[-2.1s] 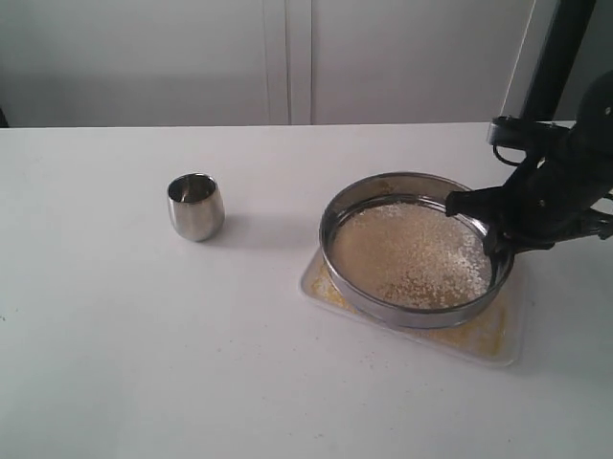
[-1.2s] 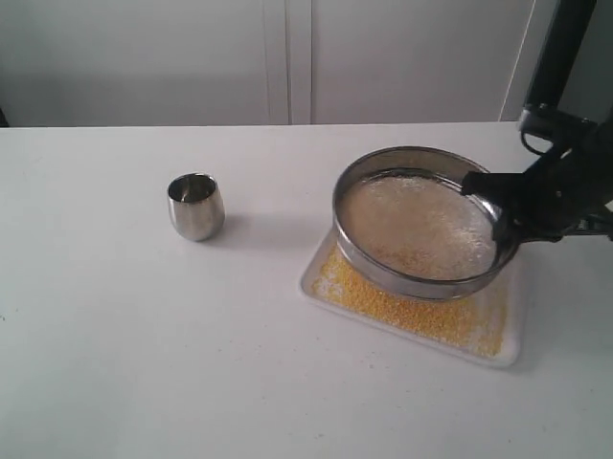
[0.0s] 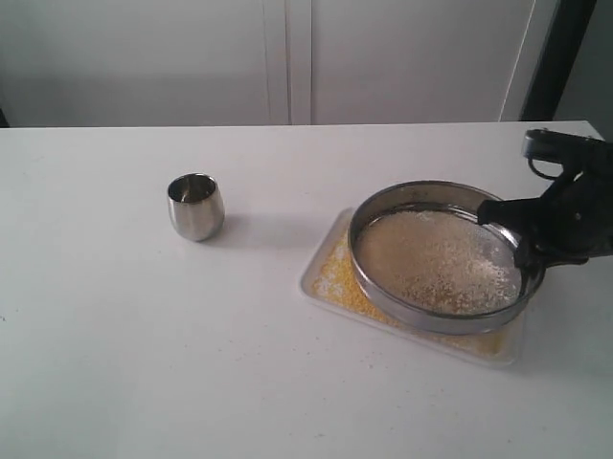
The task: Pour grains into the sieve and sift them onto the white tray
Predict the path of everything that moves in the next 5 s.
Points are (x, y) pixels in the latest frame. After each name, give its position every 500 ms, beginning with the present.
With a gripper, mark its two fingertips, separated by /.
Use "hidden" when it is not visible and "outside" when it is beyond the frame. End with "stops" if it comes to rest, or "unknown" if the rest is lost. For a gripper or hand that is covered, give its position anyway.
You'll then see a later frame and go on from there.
round metal sieve: (446, 257) (420, 240) (428, 248) (425, 250) (357, 271) (273, 298) (203, 325) (186, 356) (193, 352) (193, 355) (194, 357)
robot's right gripper: (518, 263)/(526, 264) (490, 257)/(498, 259) (498, 260)/(505, 262) (495, 268)/(503, 270) (476, 255)/(484, 257) (379, 276)/(387, 276) (277, 293)/(284, 292) (263, 315)/(270, 312) (267, 307)/(273, 305) (250, 304)/(279, 293) (248, 298)/(279, 287)

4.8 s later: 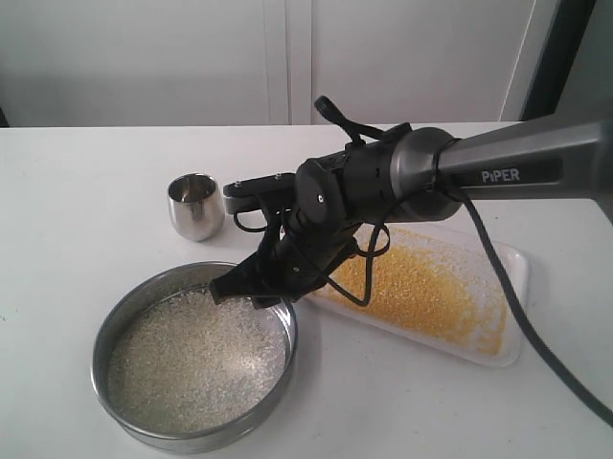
robot's right gripper: (249, 304)/(279, 293) (246, 275)/(279, 265) (282, 266)/(283, 266) (347, 244)/(347, 244) (464, 247)/(464, 247) (548, 253)/(548, 253) (576, 245)/(576, 245) outside outside outside outside

